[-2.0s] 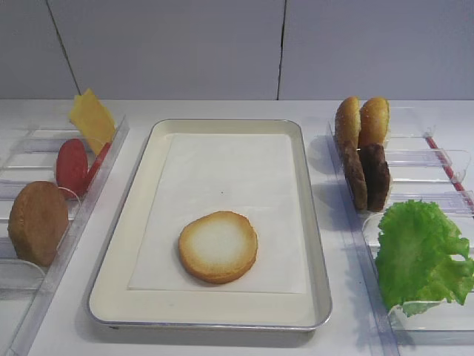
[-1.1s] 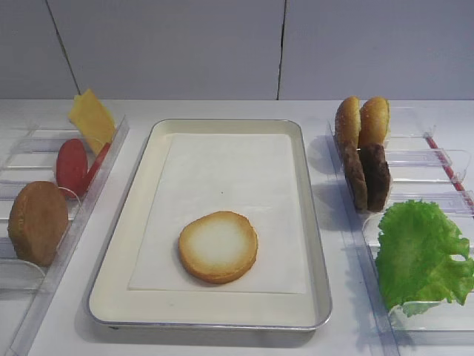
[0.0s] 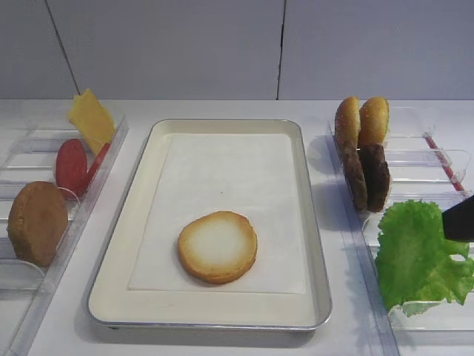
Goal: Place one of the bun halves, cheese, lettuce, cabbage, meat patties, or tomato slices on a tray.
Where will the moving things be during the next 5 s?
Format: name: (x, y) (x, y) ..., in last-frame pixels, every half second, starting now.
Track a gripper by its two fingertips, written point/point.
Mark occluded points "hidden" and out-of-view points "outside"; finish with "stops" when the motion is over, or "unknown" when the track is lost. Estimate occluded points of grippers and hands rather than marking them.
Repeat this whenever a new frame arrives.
round green lettuce leaf: (416, 256) (416, 256) (416, 256) (416, 256) (416, 257) (386, 230) (279, 207) (205, 204) (198, 222) (214, 243) (216, 233)
robot's right gripper: (462, 226)/outside (412, 251)/(463, 252) (379, 253)/(428, 254) (378, 249)/(426, 249) (406, 253)/(412, 253) (400, 221)/(403, 221) (287, 196)/(290, 197) (201, 193)/(204, 194) (199, 215)/(202, 216) (232, 234)/(235, 234) (233, 223)/(236, 224)

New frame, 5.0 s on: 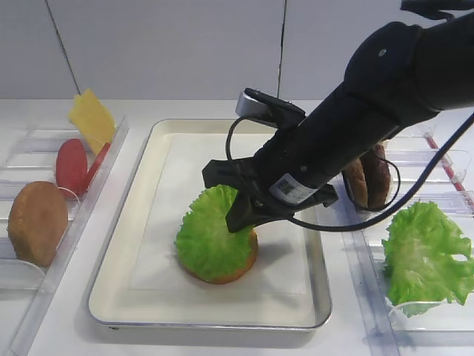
round green lettuce leaf: (216, 233) (216, 232) (215, 237) (215, 241) (219, 242) stops
robot's right gripper: (233, 223)/(236, 224) (234, 223)/(237, 223) (234, 232)/(237, 232) (235, 236)/(237, 236) (230, 240)/(249, 241) (246, 232)/(266, 231) (267, 212)/(289, 210) (285, 163)/(308, 160) (406, 117)/(435, 110) outside outside

